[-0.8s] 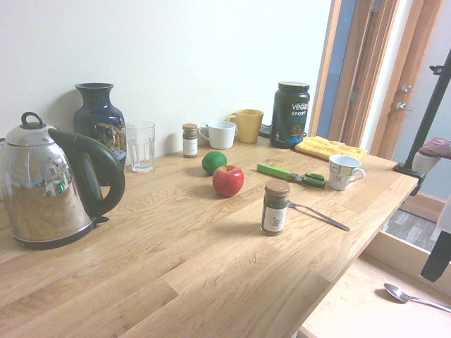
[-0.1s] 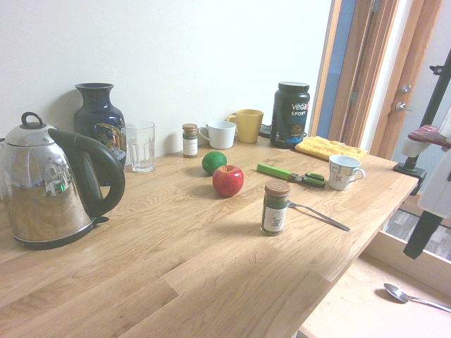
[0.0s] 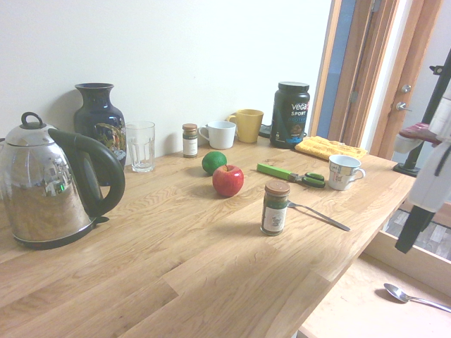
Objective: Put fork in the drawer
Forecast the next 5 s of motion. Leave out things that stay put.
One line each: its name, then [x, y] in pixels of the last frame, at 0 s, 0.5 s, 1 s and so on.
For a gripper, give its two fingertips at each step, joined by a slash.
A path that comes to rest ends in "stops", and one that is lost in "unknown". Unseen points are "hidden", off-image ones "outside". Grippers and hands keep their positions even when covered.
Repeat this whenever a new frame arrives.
silver fork: [317, 214] [317, 214] [317, 214] [317, 214] [317, 214] [317, 214] [317, 214] [317, 214] [316, 213] [314, 205] [314, 192]
robot gripper: [401, 250]/[421, 230] [352, 218]/[373, 204] [321, 212]/[344, 199] [299, 209]/[322, 196] [294, 213]/[316, 200] [293, 218]/[316, 205] [297, 215]/[314, 206] [303, 213]/[311, 209] [306, 211]/[310, 209] [303, 204]/[307, 202] [304, 193]/[309, 191]

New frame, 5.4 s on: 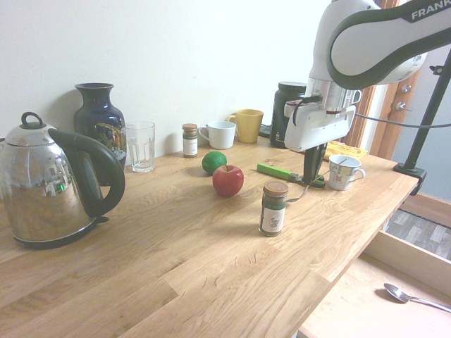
silver fork: [314, 182] [319, 177] [347, 192] [375, 206] [400, 223] [418, 251] [435, 279] [429, 298] [418, 314] [416, 324] [412, 334]
robot gripper: [307, 184]/[311, 182] [312, 179]/[316, 177] [339, 192]/[343, 190] [366, 206]/[369, 203] [392, 222]/[395, 219] [415, 249]/[418, 246] [438, 276]/[441, 273] [431, 295]/[434, 291] [417, 311]/[420, 308] [414, 323]/[416, 320] [413, 334]/[416, 331]

